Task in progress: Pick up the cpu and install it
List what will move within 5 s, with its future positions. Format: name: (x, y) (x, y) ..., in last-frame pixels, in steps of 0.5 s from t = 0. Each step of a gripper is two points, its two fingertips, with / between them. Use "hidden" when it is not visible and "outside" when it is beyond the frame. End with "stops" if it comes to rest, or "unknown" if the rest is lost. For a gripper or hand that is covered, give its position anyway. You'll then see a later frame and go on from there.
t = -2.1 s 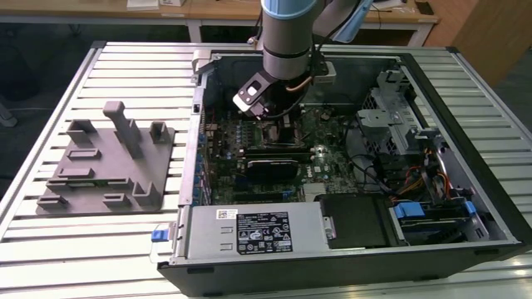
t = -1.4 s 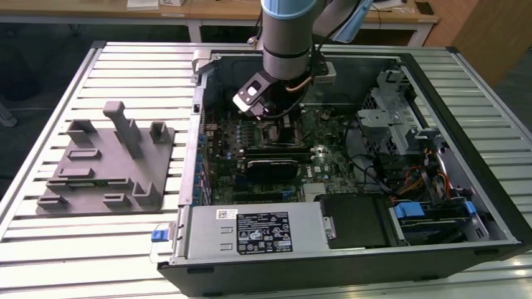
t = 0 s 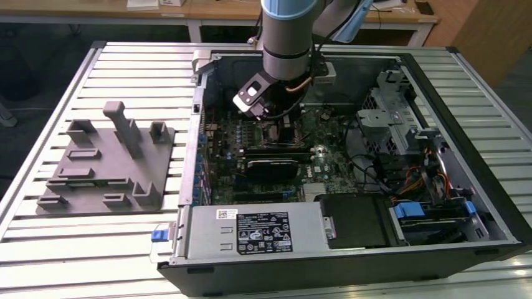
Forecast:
gripper: (282, 148)/(279, 130) (282, 146)/(280, 128) (283, 144)/(280, 126) (283, 143)/(280, 126) (282, 141)/(280, 129) (282, 138)/(281, 133) (281, 135)/(281, 135) (281, 135)/(281, 135) (282, 133)/(282, 133) (282, 130)/(282, 130) (283, 126)/(283, 126)

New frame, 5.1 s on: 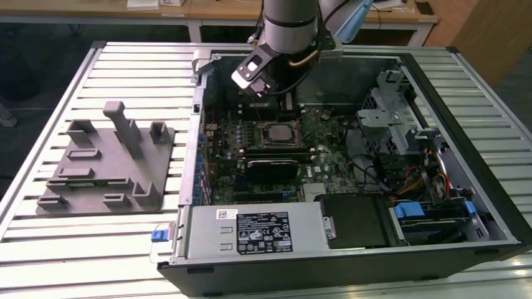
gripper: (283, 125)/(283, 125) (283, 121)/(283, 121) (284, 120)/(284, 120) (284, 120)/(284, 120) (284, 120)/(284, 120) (284, 118)/(284, 118) (284, 117)/(284, 117) (286, 117)/(286, 117) (291, 117)/(291, 117) (299, 117)/(299, 117) (310, 117)/(309, 117)

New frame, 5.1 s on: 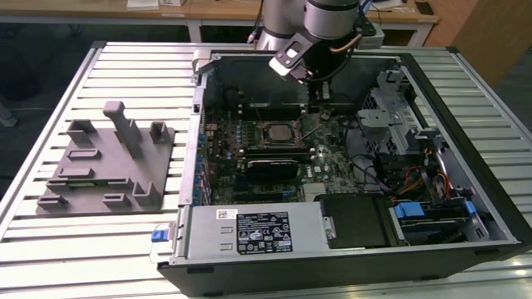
metal CPU socket load plate: (308, 125) (308, 125) (308, 125) (308, 125) (308, 125) (308, 125) (308, 125) (307, 124) (304, 123) (298, 121) (292, 125)
gripper: (311, 117)/(311, 117) (321, 117)/(321, 116) (329, 117)/(329, 117) (330, 119)/(330, 119) (330, 122)/(330, 122) (330, 123)/(330, 123) (328, 123)/(328, 123) (323, 123)/(323, 123) (318, 123)/(318, 123) (311, 123)/(311, 123) (302, 123)/(302, 123)

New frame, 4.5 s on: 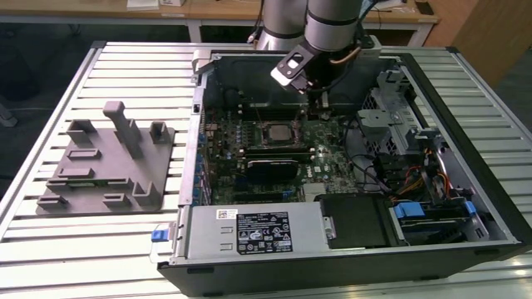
metal CPU socket load plate: (298, 121) (292, 125) (286, 129) (280, 133) stops
gripper: (311, 123)/(311, 123) (302, 123)/(302, 123) (293, 124)/(293, 124) (285, 124)/(285, 124) (279, 124)/(279, 124) stops

